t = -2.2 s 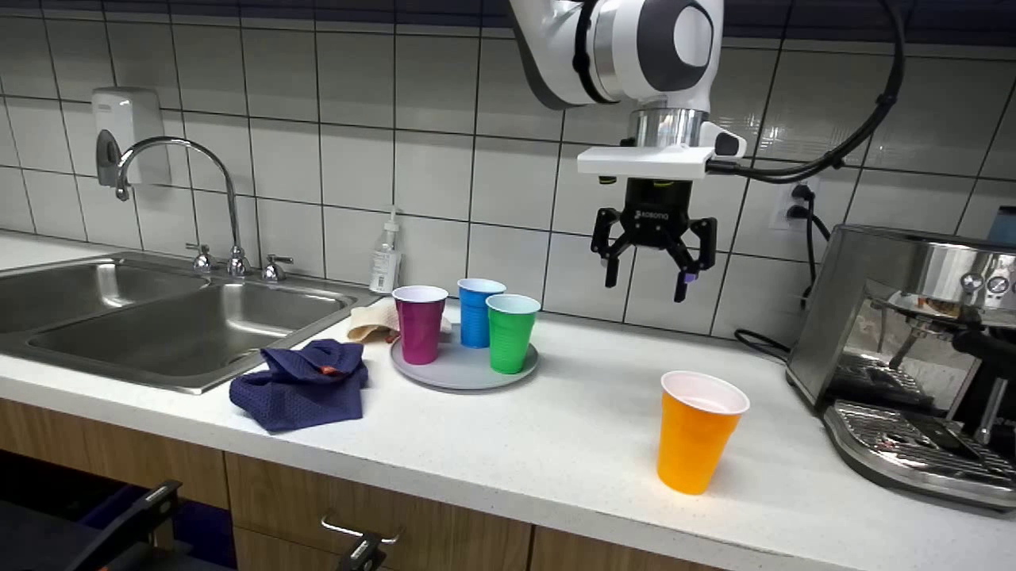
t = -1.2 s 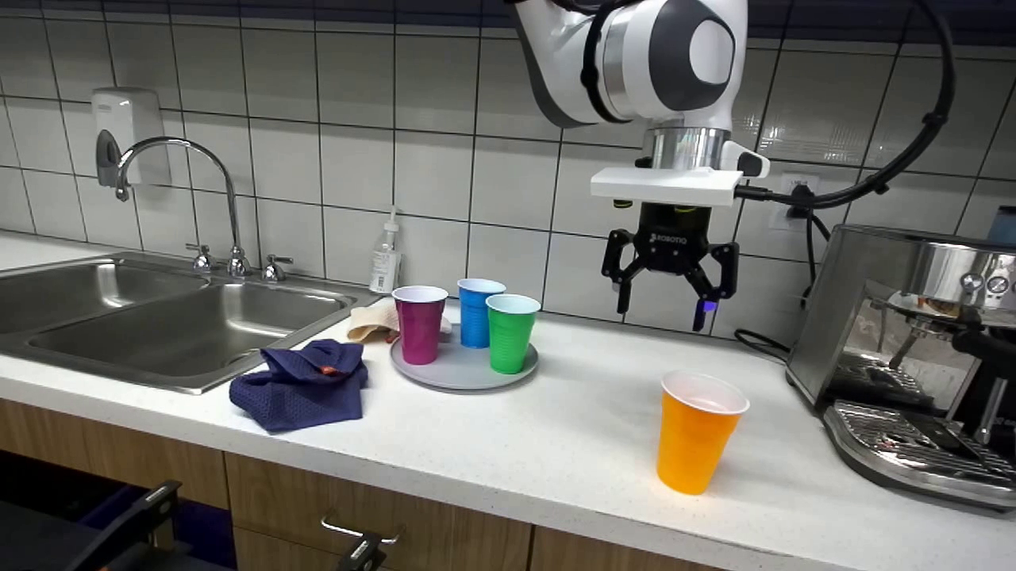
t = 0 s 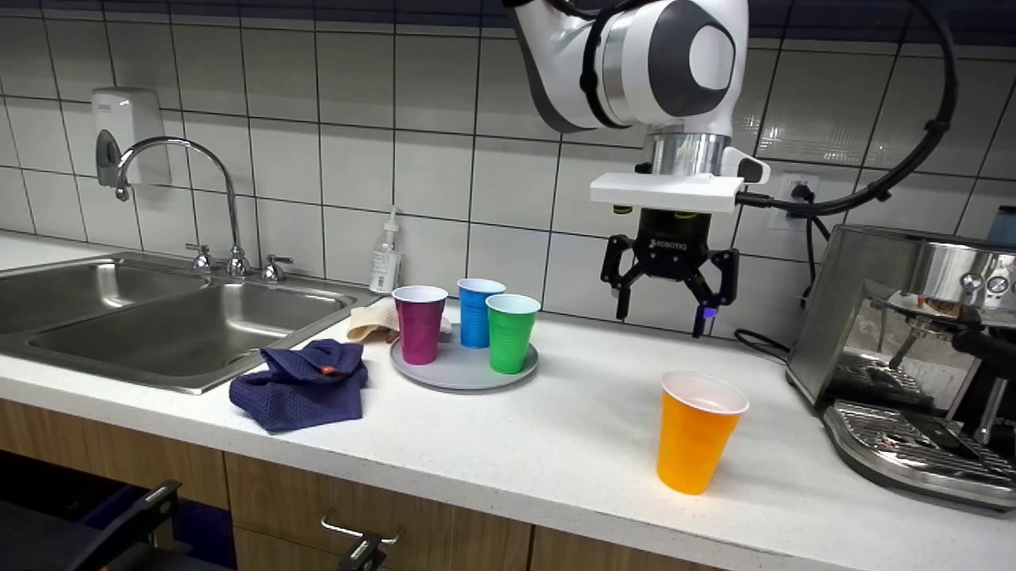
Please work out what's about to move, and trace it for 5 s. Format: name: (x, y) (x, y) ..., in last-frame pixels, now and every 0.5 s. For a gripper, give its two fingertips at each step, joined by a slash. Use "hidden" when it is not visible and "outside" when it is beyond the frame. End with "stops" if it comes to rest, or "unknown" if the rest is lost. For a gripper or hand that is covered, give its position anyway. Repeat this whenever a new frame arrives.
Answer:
orange plastic cup: (698, 431) (698, 431) (698, 431) (698, 431) (695, 430) (689, 426) (690, 411) (676, 383) (641, 366) (598, 356) (551, 354)
gripper: (697, 337)/(625, 322) (693, 354)/(621, 338) (689, 371)/(618, 353) (691, 388)/(619, 369) (675, 393)/(635, 382) (661, 389)/(657, 388) (664, 380)/(661, 379) (655, 346)/(651, 346) (619, 334)/(616, 334) (577, 326)/(574, 326) (531, 323)/(528, 323)

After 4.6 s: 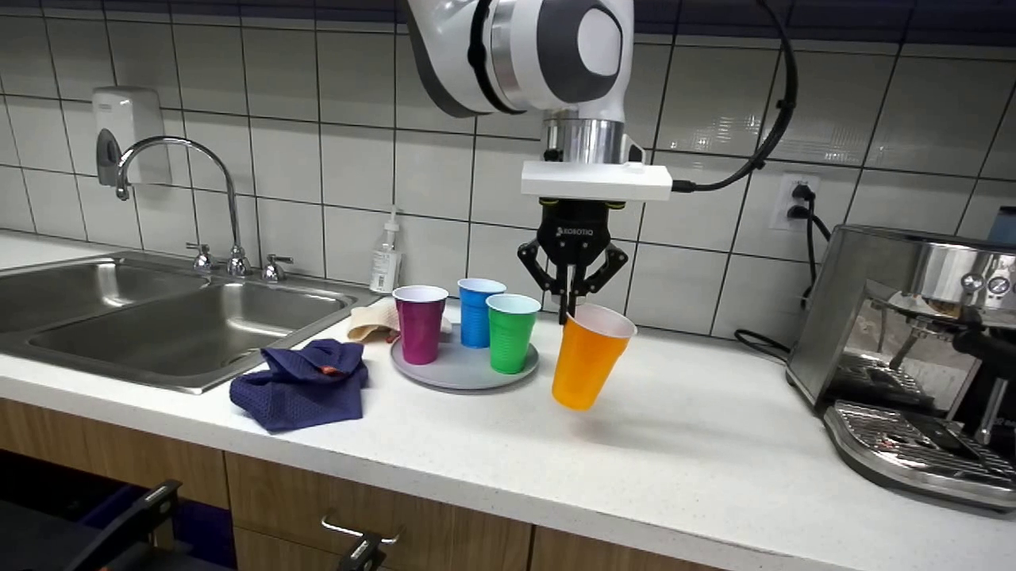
orange plastic cup: (589, 354) (542, 353) (510, 344) (494, 338) (479, 333) (466, 330) (462, 329) (458, 328) (461, 332) (466, 336) (467, 339)
gripper: (568, 324)/(565, 324) (523, 324)/(519, 324) (489, 318)/(485, 318) (474, 309)/(471, 309) (460, 309)/(457, 310) (448, 307)/(445, 308) (443, 306)/(440, 307) (440, 311)/(438, 313) (446, 318)/(444, 319) stops

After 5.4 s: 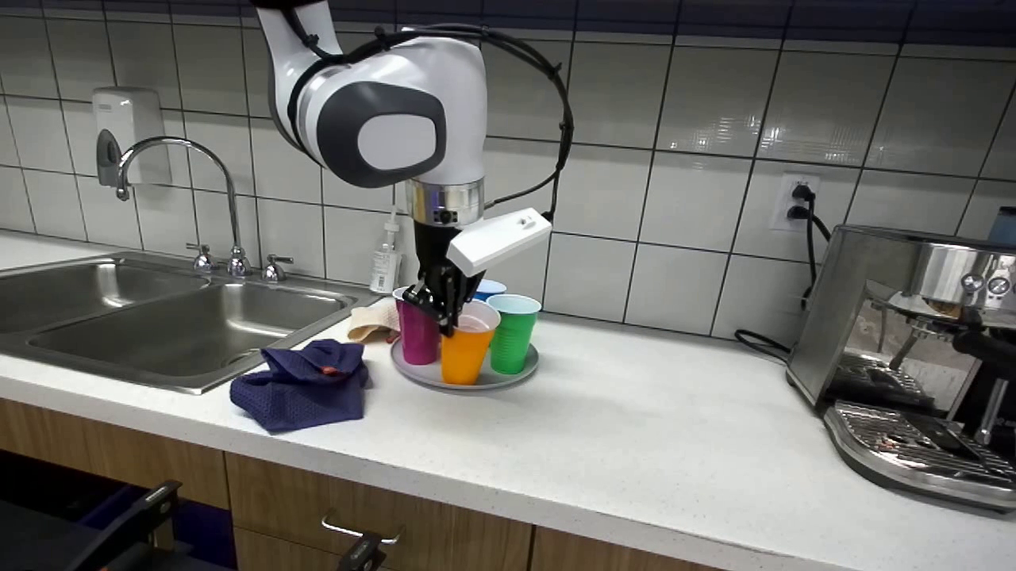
gripper: (449, 333)/(447, 334) (448, 330)/(446, 332) (445, 330)/(443, 332) (448, 327)/(446, 329) (453, 325)/(451, 326) (455, 324)/(453, 326) (457, 328)/(455, 330) (454, 327)/(452, 328) (455, 320)/(444, 331) (463, 306)/(433, 333) (482, 302)/(444, 327)

